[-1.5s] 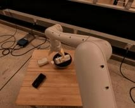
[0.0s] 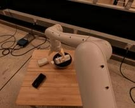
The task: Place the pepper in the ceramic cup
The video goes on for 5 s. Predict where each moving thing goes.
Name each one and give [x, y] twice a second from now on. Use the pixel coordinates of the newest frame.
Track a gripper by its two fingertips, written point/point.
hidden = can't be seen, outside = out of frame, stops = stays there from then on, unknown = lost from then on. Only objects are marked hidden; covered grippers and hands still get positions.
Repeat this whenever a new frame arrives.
dark red pepper: hidden hidden hidden [89, 87] [89, 87] [89, 87] [89, 87] [89, 87] [89, 87] [89, 87] [85, 86]
robot's right gripper: [63, 59]/[49, 57] [63, 59]/[49, 57] [63, 59]/[49, 58] [65, 62]/[50, 62] [73, 70]/[58, 71] [80, 74]/[66, 74] [87, 78]/[72, 77] [90, 84]/[76, 82] [92, 89]/[78, 86] [91, 89]/[80, 87] [86, 87]/[84, 87]

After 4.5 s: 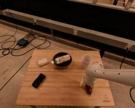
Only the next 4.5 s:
dark red pepper: [89, 87] [85, 86] [85, 83] [86, 76] [87, 66] [87, 57] [88, 52] [87, 54] [87, 55] [87, 60]
robot's right gripper: [91, 89]/[80, 87] [86, 87]/[84, 87] [85, 84]/[84, 84] [86, 77]/[85, 77] [88, 66]/[87, 66] [87, 57]/[86, 57] [88, 53]/[87, 53] [88, 54]/[84, 54] [92, 56]/[82, 54] [92, 57]/[82, 54]

